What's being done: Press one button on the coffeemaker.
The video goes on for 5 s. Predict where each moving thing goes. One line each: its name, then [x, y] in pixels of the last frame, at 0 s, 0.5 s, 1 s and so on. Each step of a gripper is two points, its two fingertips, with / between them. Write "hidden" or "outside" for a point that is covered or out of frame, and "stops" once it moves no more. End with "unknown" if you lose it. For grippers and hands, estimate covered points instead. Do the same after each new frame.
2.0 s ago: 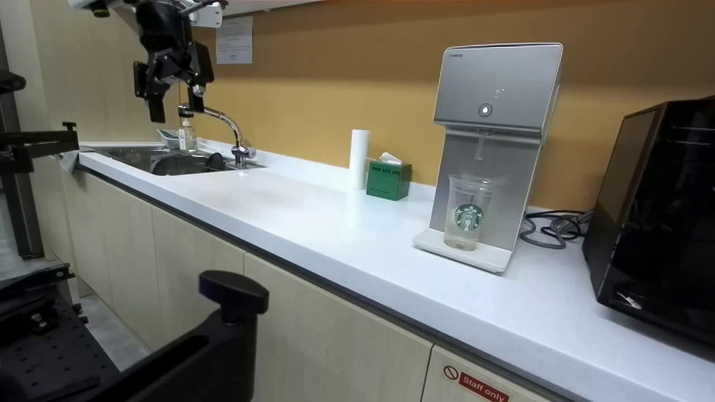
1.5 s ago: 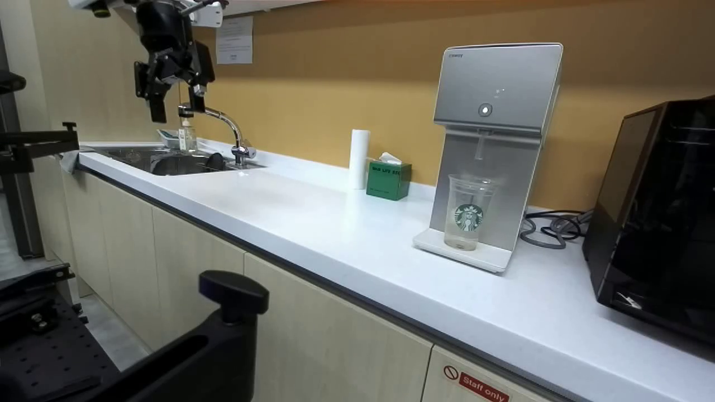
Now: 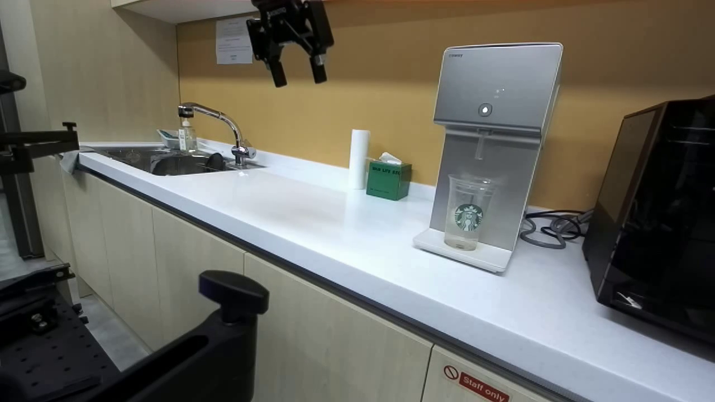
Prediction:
gripper: [322, 82]/[285, 87] [381, 82]/[341, 88] [415, 74]/[373, 81] [467, 80]/[432, 86] [462, 96]/[452, 96] [461, 94]/[461, 94] [467, 97]/[466, 97] [464, 97]/[464, 97] [469, 96]/[468, 96] [477, 103]/[477, 103] [482, 113]/[482, 113]

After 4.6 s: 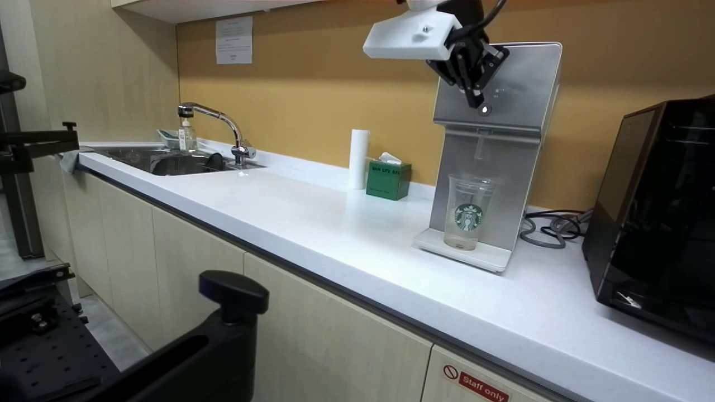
gripper: [479, 105]/[478, 105] [484, 114]/[483, 114] [489, 117]/[488, 117] [489, 117]/[488, 117] [489, 117]/[488, 117] [489, 117]/[488, 117] [489, 117]/[488, 117] [488, 117]/[488, 117] [488, 117]/[488, 117] [491, 114]/[491, 114] [497, 110]/[496, 110]

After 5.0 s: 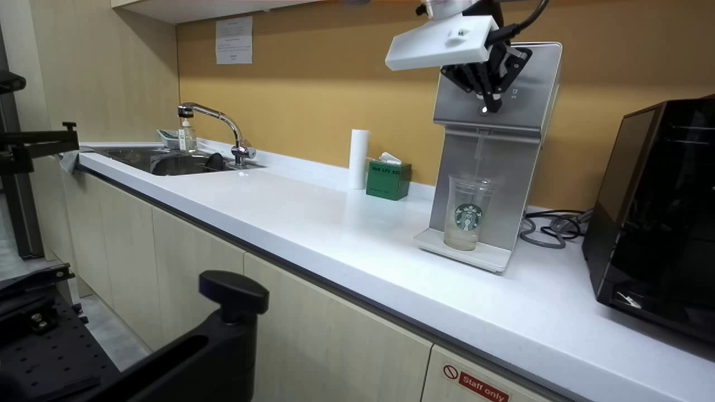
gripper: [497, 110]/[496, 110] [491, 106]/[491, 106] [480, 84]/[456, 85] [459, 97]/[426, 95] [441, 104]/[436, 104] [458, 107]/[457, 107] [474, 106]/[474, 106] [483, 107]/[482, 107] [485, 111]/[485, 111] [485, 112]/[484, 112] [491, 112]/[490, 112]

